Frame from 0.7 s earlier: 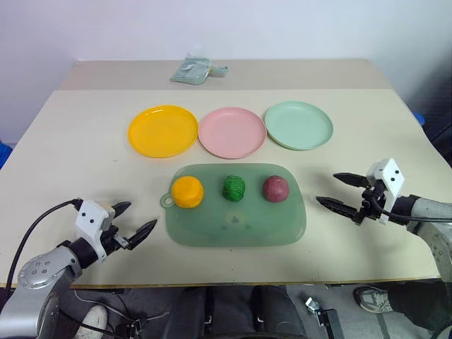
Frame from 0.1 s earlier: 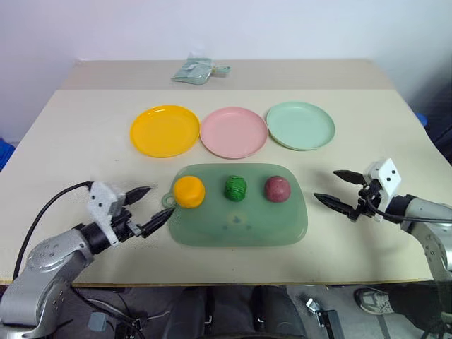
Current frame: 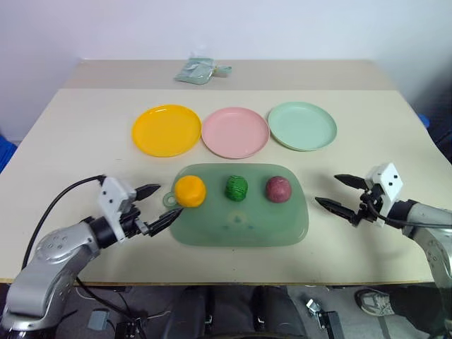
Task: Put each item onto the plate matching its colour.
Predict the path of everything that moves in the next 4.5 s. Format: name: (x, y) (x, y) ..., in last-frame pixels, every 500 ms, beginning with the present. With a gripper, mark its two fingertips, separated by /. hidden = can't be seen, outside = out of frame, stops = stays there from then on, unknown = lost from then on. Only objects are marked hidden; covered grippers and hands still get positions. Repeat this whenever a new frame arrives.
yellow-orange toy fruit: (189, 191) (193, 186) (186, 171) (173, 151) (160, 131) (160, 131) (160, 131) (160, 131) (158, 131) (155, 132)
green toy cabbage: (236, 188) (236, 188) (236, 188) (236, 188) (236, 188) (271, 151) (303, 130) (312, 133) (310, 132) (307, 131)
round purple-red toy fruit: (278, 189) (278, 189) (278, 189) (278, 189) (278, 189) (278, 189) (278, 189) (270, 180) (247, 152) (226, 131)
left gripper: (161, 185)/(184, 208) (179, 176)/(197, 197) (183, 173)/(200, 195) (179, 175)/(196, 200) (175, 176)/(193, 204) (192, 186)/(209, 216) (198, 186)/(215, 217) (200, 186)/(217, 216) (187, 181)/(207, 208) (165, 174)/(191, 194)
right gripper: (334, 176)/(314, 198) (310, 193)/(291, 220) (286, 194)/(268, 222) (263, 184)/(246, 211) (239, 174)/(223, 201) (269, 141)/(260, 157) (284, 138)/(274, 159) (272, 157)/(259, 183) (251, 142)/(237, 160) (250, 112)/(229, 131)

